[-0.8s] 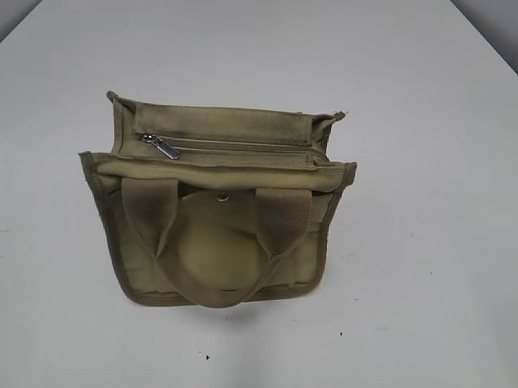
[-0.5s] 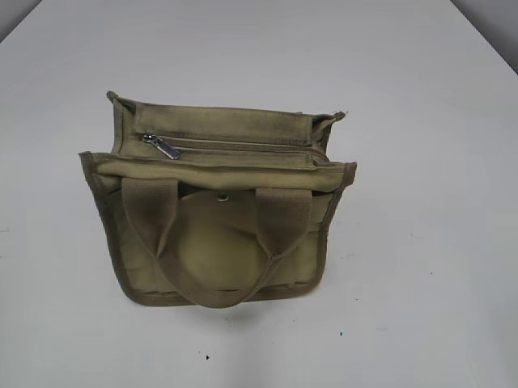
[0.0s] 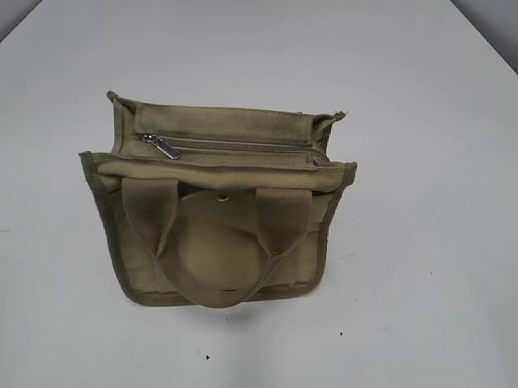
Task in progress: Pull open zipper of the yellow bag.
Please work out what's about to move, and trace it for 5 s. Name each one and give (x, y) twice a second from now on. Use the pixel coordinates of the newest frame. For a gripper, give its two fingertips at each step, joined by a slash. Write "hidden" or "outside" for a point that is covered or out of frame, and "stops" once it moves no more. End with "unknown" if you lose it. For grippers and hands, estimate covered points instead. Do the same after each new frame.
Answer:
robot's left gripper: outside outside outside (90, 116)/(108, 97) (155, 123)/(175, 109) (136, 127)/(159, 117) (150, 149)/(172, 140) (158, 126)/(163, 124) stops
robot's right gripper: outside outside outside outside (305, 105)/(332, 78) (209, 120)/(235, 91) (190, 100)/(217, 68) (174, 132)/(196, 98) (151, 160)/(171, 124) (155, 152)/(170, 128) (158, 136)/(169, 117)

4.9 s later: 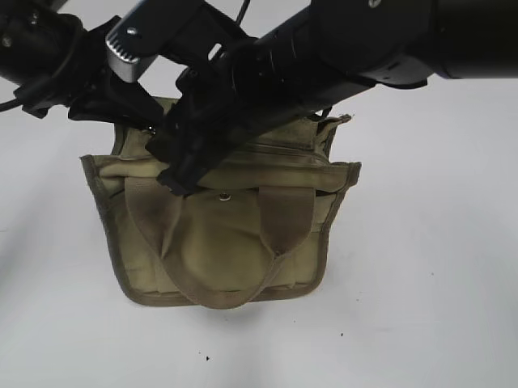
metal zipper pull: (163, 137) (161, 140) (159, 142) (182, 143) (265, 142) hidden hidden hidden hidden hidden hidden
robot's left gripper: (161, 128)/(164, 127) (160, 132)/(163, 130) (159, 131)/(162, 130) (157, 133)/(159, 131) (155, 128)/(158, 127) (155, 129)/(157, 127) (81, 100)/(105, 97) outside outside stops
robot's right gripper: (159, 147)/(170, 128) (159, 149)/(170, 130) (159, 165)/(169, 147) (171, 157)/(175, 151) (257, 143)/(260, 138) (369, 160)/(372, 156) (377, 172)/(415, 154) (497, 322)/outside outside stops

